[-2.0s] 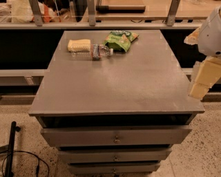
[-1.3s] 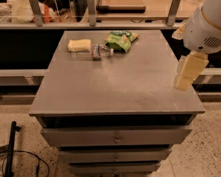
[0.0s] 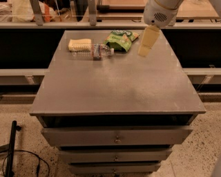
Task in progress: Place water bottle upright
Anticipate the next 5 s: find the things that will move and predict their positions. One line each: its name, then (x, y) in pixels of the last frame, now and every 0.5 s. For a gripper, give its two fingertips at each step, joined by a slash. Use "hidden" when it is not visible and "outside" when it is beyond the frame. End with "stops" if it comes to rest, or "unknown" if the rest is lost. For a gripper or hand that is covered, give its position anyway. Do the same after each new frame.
clear plastic water bottle: (92, 51) (92, 51) (92, 51) (92, 51) (92, 51) (92, 51) (92, 51) (92, 51) (92, 51) (94, 46) (96, 42)
robot gripper: (141, 58)/(140, 53) (128, 57)/(126, 52) (108, 60)/(108, 54) (107, 60)/(106, 54) (102, 61)/(102, 55) (95, 61)/(95, 54) (89, 61)/(90, 53) (88, 61)/(89, 52) (86, 62)/(88, 52) (89, 57)/(90, 47) (93, 52)/(93, 42)

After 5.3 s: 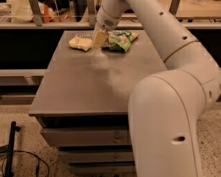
clear plastic water bottle: (97, 39) (100, 33) (102, 28) (103, 23) (103, 20) (104, 36) hidden hidden (114, 48) (114, 37) (116, 29)
robot gripper: (95, 49)/(94, 39) (99, 44)/(95, 32) (104, 39)/(97, 25) (108, 34)/(97, 19) (109, 30)/(94, 17) (112, 39)/(97, 29) (115, 48)/(100, 38) (117, 54)/(103, 43) (119, 54)/(107, 43) (121, 42)/(107, 35) (123, 34)/(107, 29)

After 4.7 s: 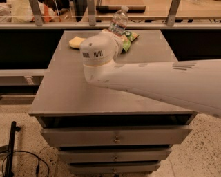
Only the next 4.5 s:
clear plastic water bottle: (114, 33) (115, 31) (115, 36) (114, 37) (114, 38) (114, 41) (114, 44) (114, 48) (115, 50) (115, 51)
robot gripper: (122, 38)/(107, 32) (123, 35)/(107, 31) (122, 39)/(106, 36) (122, 39)/(106, 37) (121, 39)/(106, 38) (122, 43)/(106, 42) (122, 48)/(106, 46) (122, 50)/(106, 49) (124, 52)/(106, 51) (125, 54)/(106, 52)

